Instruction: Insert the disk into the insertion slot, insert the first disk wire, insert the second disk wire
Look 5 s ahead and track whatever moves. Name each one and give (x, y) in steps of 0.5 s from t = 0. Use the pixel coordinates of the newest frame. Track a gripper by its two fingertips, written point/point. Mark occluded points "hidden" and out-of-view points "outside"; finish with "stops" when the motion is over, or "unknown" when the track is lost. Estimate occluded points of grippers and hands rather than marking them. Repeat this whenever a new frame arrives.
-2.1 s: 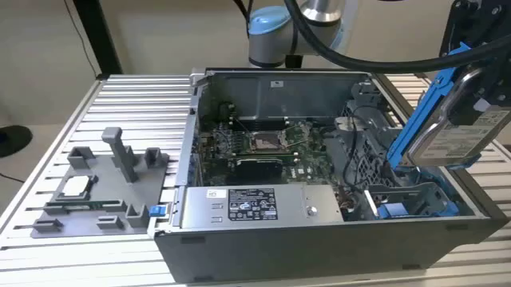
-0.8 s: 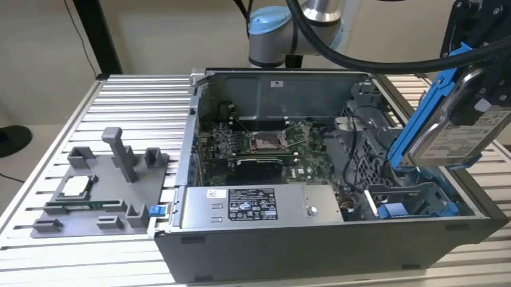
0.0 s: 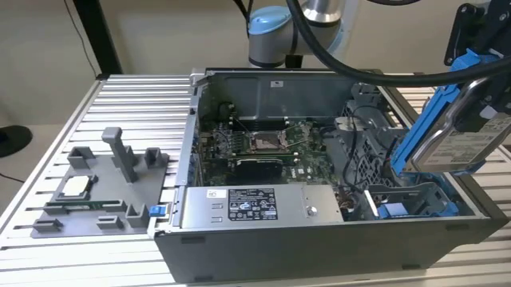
hard disk in blue caddy: (465, 120) (465, 120) (464, 120) (462, 123) (458, 129) (453, 135) (447, 142) (442, 147) (438, 151) (434, 156) (430, 160)
gripper: (456, 121)/(456, 121) (456, 121)/(456, 121) (456, 121)/(456, 121) (454, 123)/(454, 123) (450, 129)/(450, 129) (447, 135)/(447, 135) (442, 141)/(442, 141) (438, 146)/(438, 146) (435, 149)/(435, 149) (433, 153)/(433, 153) (428, 157)/(428, 157)

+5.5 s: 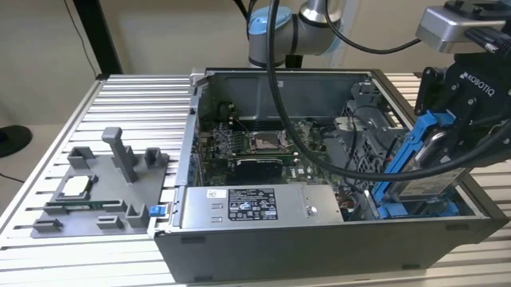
hard disk in blue caddy: (426, 165) (422, 169) (419, 173) (415, 177) (412, 182) (409, 189) (407, 195) (404, 202) (402, 206) stops
gripper: (424, 161)/(424, 161) (421, 165)/(421, 165) (418, 169)/(418, 169) (414, 174)/(414, 174) (403, 145)/(439, 195) (403, 145)/(439, 195) (403, 145)/(439, 195) (403, 145)/(439, 195) (404, 144)/(440, 193) (402, 143)/(436, 190) (402, 142)/(432, 190)

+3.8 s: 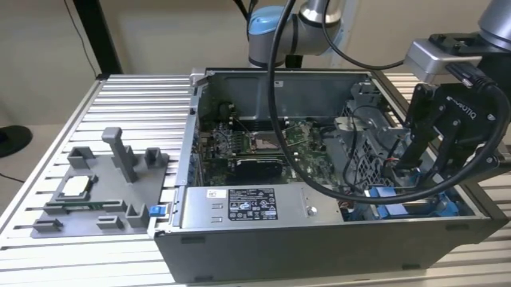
gripper: (404, 145)/(440, 194) (403, 143)/(437, 191) (402, 142)/(434, 190) (402, 141)/(430, 189) (403, 141)/(428, 189) (404, 141)/(426, 188) (403, 140)/(422, 186) (402, 137)/(421, 183) (402, 137)/(421, 182) (401, 138)/(419, 183) (399, 136)/(416, 180)

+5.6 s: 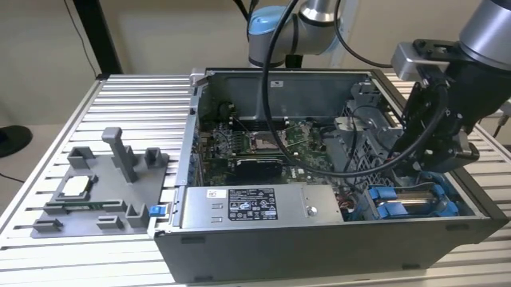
gripper: (400, 136)/(417, 180) (401, 137)/(418, 182) (401, 137)/(418, 182) (401, 137)/(418, 182) (401, 137)/(418, 182) (400, 137)/(418, 182) (404, 163)/(404, 163) (404, 163)/(404, 163) (404, 163)/(404, 163) (406, 164)/(406, 164) (409, 166)/(409, 166)

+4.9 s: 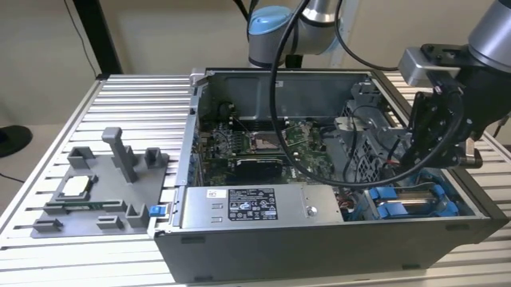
multicolored disk wire with black connector: (396, 166) (397, 167) (398, 168) (401, 168) (404, 168) (406, 168) stops
gripper: (408, 166)/(408, 166) (411, 168)/(411, 168) (413, 168)/(413, 168) (416, 169)/(416, 169) (421, 171)/(421, 171) (424, 172)/(424, 172) (424, 173)/(424, 173) (425, 175)/(425, 175) stops

